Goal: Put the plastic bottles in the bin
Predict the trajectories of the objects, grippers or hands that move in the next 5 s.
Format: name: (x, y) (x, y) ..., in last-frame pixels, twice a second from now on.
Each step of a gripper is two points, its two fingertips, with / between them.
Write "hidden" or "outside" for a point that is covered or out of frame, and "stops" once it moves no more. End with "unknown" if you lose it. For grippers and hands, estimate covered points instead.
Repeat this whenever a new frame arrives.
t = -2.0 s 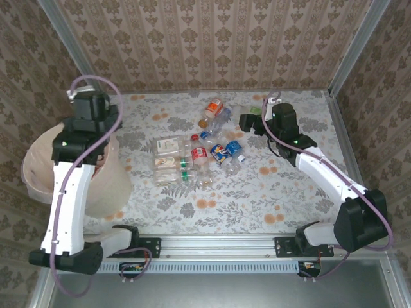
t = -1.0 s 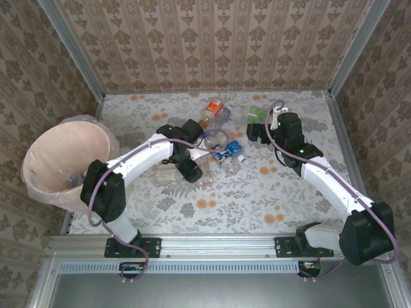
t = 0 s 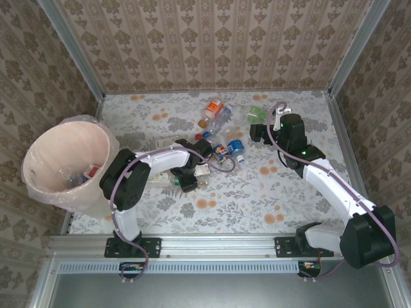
clear green-capped bottle with pale label: (164, 180) (168, 176) (169, 170) (163, 152) hidden hidden hidden (83, 173) hidden hidden hidden
robot's left gripper: (181, 176)/(186, 188) (181, 175)/(184, 183) (193, 157)/(199, 164) (181, 130)/(188, 134) (129, 82)/(141, 82) (50, 85)/(64, 82) (37, 140)/(58, 128) (48, 132)/(76, 115) (98, 107)/(125, 98) (114, 110)/(139, 102) (110, 112)/(136, 104)
robot's right gripper: (255, 126)/(278, 125) (256, 125)/(280, 125) (257, 126)/(280, 126) (258, 125)/(281, 125) (254, 123)/(277, 123) (253, 122)/(275, 122) (250, 121)/(273, 120) (250, 120)/(272, 120) (246, 123)/(268, 123) (254, 116)/(273, 107) (256, 123)/(269, 111)

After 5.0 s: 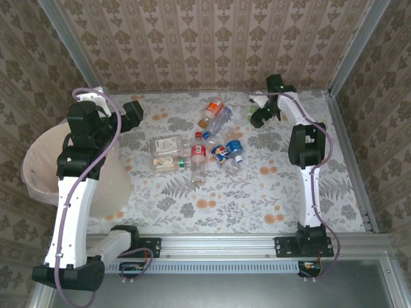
white-capped bottle with lime green label: (252, 114) (253, 114) (254, 115) (249, 112) (226, 105) (211, 110) (207, 108) (204, 107) (182, 110) (146, 112) hidden
robot's left gripper: (110, 112)/(136, 104) (112, 115)/(137, 107) (111, 119)/(136, 111) (126, 111)/(147, 104) (167, 108)/(185, 104) (195, 106)/(212, 103) (203, 105)/(217, 102) (205, 105)/(214, 103) (176, 104)/(187, 101) (130, 103)/(144, 100) (68, 115)/(85, 109)
robot's right gripper: (255, 123)/(269, 111) (254, 127)/(263, 117) (258, 134)/(265, 126) (253, 126)/(263, 120) (220, 121)/(230, 117) (206, 125)/(214, 121) (201, 121)/(209, 117) (196, 126)/(209, 118) (205, 124)/(222, 113) (217, 126)/(238, 116) (221, 122)/(243, 113)

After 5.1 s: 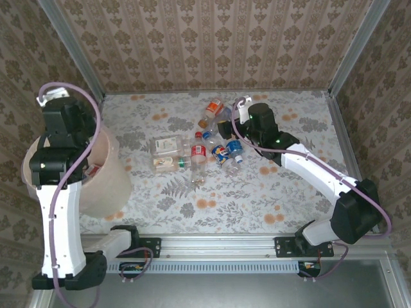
clear green-capped bottle with tan label: (171, 164) (171, 164) (171, 164) (171, 164) (171, 164) (171, 164) (171, 164) (171, 164) (174, 167) (178, 171) (180, 173)
white-capped bottle with lime green label: hidden (75, 158) (83, 159) (88, 160) hidden (85, 160) stops
cola bottle with red label and cap: (198, 158) (198, 158) (198, 158) (198, 158) (198, 158) (198, 158) (198, 158) (198, 158) (202, 158) (205, 157) (207, 157)
robot's left gripper: (64, 120)/(81, 113) (54, 154)/(65, 142) (52, 153)/(64, 129) (53, 149)/(67, 124) (92, 124)/(115, 107) (148, 126)/(173, 120) (161, 151)/(185, 150) (153, 158)/(175, 158) (162, 165)/(183, 165) (168, 162)/(189, 168) (172, 170)/(193, 177)
robot's right gripper: (221, 122)/(244, 113) (223, 123)/(245, 113) (224, 125)/(246, 114) (228, 125)/(251, 115) (234, 127)/(257, 124) (239, 126)/(262, 126) (241, 127)/(263, 127) stops

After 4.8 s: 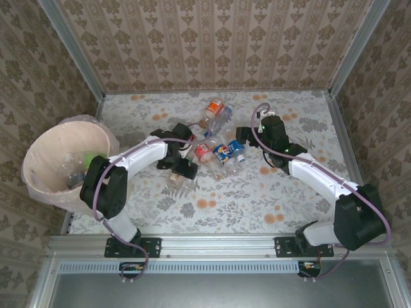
clear green-capped bottle with tan label: (180, 172) (182, 175) (180, 166) (138, 150) (95, 134) (64, 122) hidden hidden hidden hidden (69, 173)
cola bottle with red label and cap: (207, 157) (206, 158) (205, 158) (205, 158) (205, 158) (205, 158) (205, 158) (205, 158) (205, 158) (200, 160) (197, 161)
robot's left gripper: (169, 169)/(190, 176) (174, 175)/(189, 180) (173, 164)/(185, 168) (160, 129)/(173, 130) (97, 114)/(112, 110) (63, 143)/(81, 132) (79, 144)/(99, 125) (92, 126)/(110, 112) (115, 116)/(133, 108) (136, 113)/(154, 107) (164, 117)/(183, 113)
robot's right gripper: (241, 129)/(263, 130) (242, 129)/(264, 130) (242, 128)/(264, 128) (242, 127)/(264, 126) (240, 125)/(262, 125) (238, 121)/(260, 121) (238, 123)/(260, 123) (231, 140)/(248, 139) (227, 145)/(243, 144) (231, 148)/(244, 146) (233, 139)/(245, 137)

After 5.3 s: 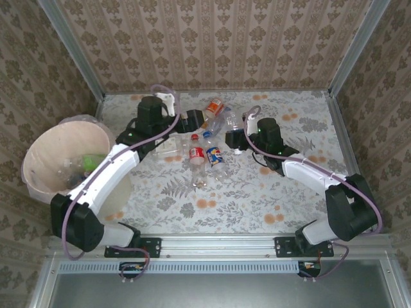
white-capped water bottle with blue label: (234, 132) (231, 129) (228, 128) (224, 129) (215, 130) (176, 130) (138, 130) (107, 130) hidden hidden hidden
robot's left gripper: (184, 117)/(202, 115) (212, 119)/(229, 118) (218, 116)/(233, 116) (220, 116)/(233, 117) (213, 117)/(224, 117) (183, 110)/(197, 111) (128, 100)/(145, 97) (70, 118)/(90, 111) (34, 149)/(53, 138) (30, 167)/(55, 149) (76, 129)/(106, 118)
robot's right gripper: (226, 134)/(237, 131) (218, 132)/(227, 129) (219, 130)/(228, 128) (213, 135)/(221, 131) (214, 136)/(228, 127) (230, 128)/(251, 122) (233, 126)/(255, 121) (234, 122)/(256, 118) stops

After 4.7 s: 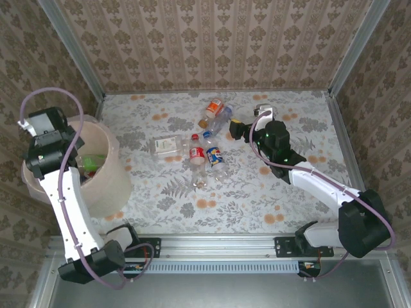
cola bottle with red label and cap: (197, 161) (197, 161) (197, 161) (197, 159) (196, 154) (196, 150) (194, 136) (162, 108) (80, 111) (49, 135) hidden
robot's left gripper: (38, 156)/(65, 139) (103, 119)/(133, 112) (172, 139)/(196, 138) (187, 158)/(207, 157) (190, 165)/(206, 164) (193, 163)/(205, 163) (192, 145)/(204, 146) (167, 110)/(181, 111) (75, 104)/(94, 99) (50, 148)/(65, 139) (57, 159)/(82, 141)
robot's right gripper: (234, 120)/(256, 116) (235, 122)/(257, 119) (239, 124)/(261, 121) (240, 126)/(263, 123) (240, 126)/(263, 123) (240, 129)/(263, 126) (238, 129)/(261, 126) (237, 130)/(260, 127) (234, 129)/(256, 126) stops

